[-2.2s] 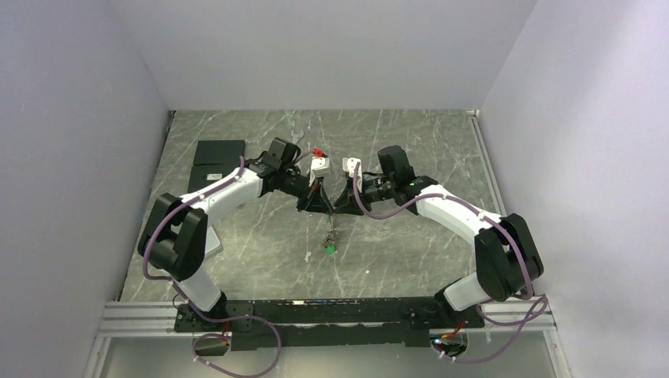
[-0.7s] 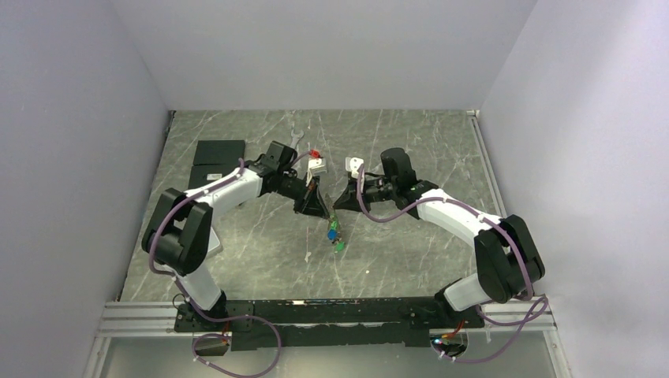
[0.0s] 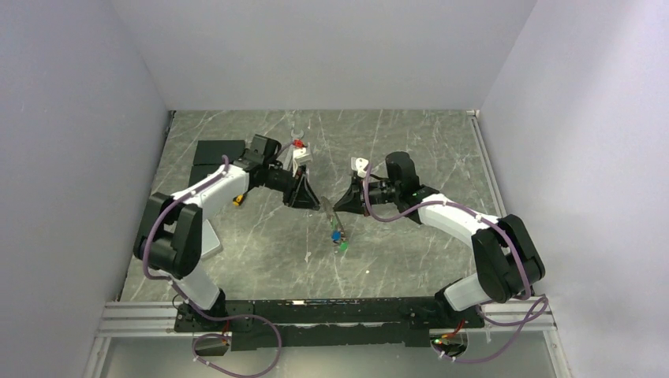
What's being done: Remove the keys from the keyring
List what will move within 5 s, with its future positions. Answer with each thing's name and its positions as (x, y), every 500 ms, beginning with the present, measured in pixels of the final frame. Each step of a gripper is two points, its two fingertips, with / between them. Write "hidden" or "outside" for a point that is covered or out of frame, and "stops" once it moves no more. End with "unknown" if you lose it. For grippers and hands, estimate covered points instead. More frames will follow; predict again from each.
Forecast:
key with pale green tag: (334, 231) (334, 233) (334, 230) (334, 224) (330, 219) stops
robot's left gripper: (319, 204)/(320, 208) (326, 205)/(326, 209) (330, 207)/(330, 211) stops

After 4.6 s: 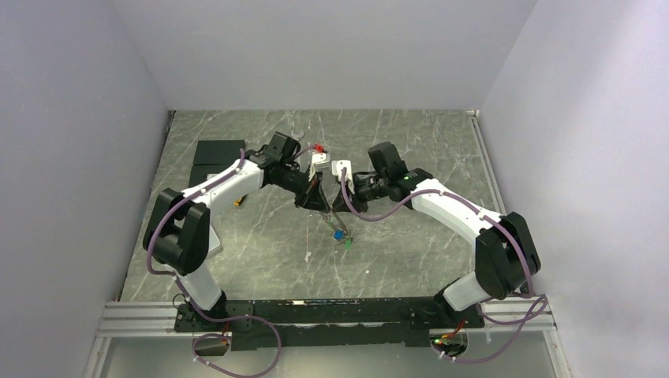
key with bright green tag: (348, 242) (346, 243) (342, 243) (341, 242) (342, 240) (340, 240) (341, 240) (341, 239) (338, 238) stops
robot's left gripper: (329, 211)/(329, 211) (330, 212)/(330, 212) (323, 200)/(324, 205) (324, 205)/(324, 209) (325, 206)/(325, 207) (327, 207)/(327, 207) (329, 211)/(329, 211) (327, 213)/(327, 213) (323, 199)/(323, 203) (328, 197)/(328, 201) (328, 201)/(328, 201)
robot's right gripper: (332, 210)/(332, 207) (331, 208)/(331, 208) (329, 204)/(329, 204) (330, 201)/(330, 201) stops

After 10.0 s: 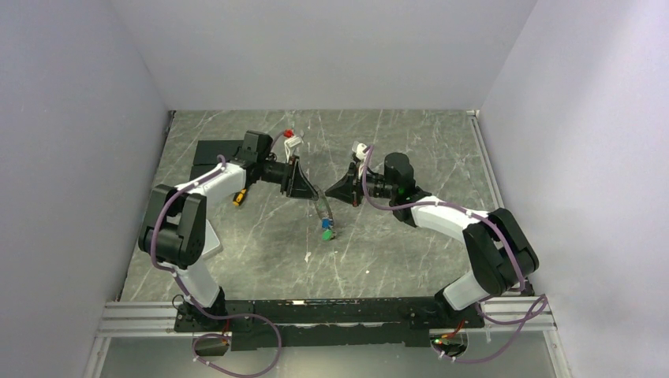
large metal keyring: (323, 208) (324, 209) (325, 205) (334, 200) (350, 196) (364, 206) (360, 209) (361, 209) (370, 209) (380, 209) (382, 209)
key with pale green tag: (321, 211) (321, 208) (324, 211) (319, 211) (310, 209) (306, 213) stops
key with blue tag: (326, 223) (322, 221) (328, 221) (334, 214) (341, 205) (357, 216) (354, 219) (348, 217) (349, 214) stops
key with bright green tag: (327, 235) (321, 231) (326, 229) (330, 223) (337, 215) (356, 223) (353, 232) (347, 226) (346, 223) stops
robot's left gripper: (317, 195)/(318, 197) (321, 199)/(321, 199) (326, 206)/(326, 206) (319, 205)/(319, 205) (311, 204)/(311, 204) (303, 211)/(303, 211) (296, 217)/(296, 217) (289, 216)/(297, 219) (289, 214)/(298, 218) (288, 210)/(298, 215) (280, 198)/(294, 204)
robot's right gripper: (326, 192)/(326, 192) (325, 192)/(325, 192) (324, 191)/(324, 191) (331, 187)/(331, 187) (359, 177)/(359, 177) (369, 192)/(369, 192) (361, 189)/(361, 189) (355, 195)/(355, 195) (357, 197)/(357, 197) (364, 186)/(366, 184) (367, 185)/(382, 172)

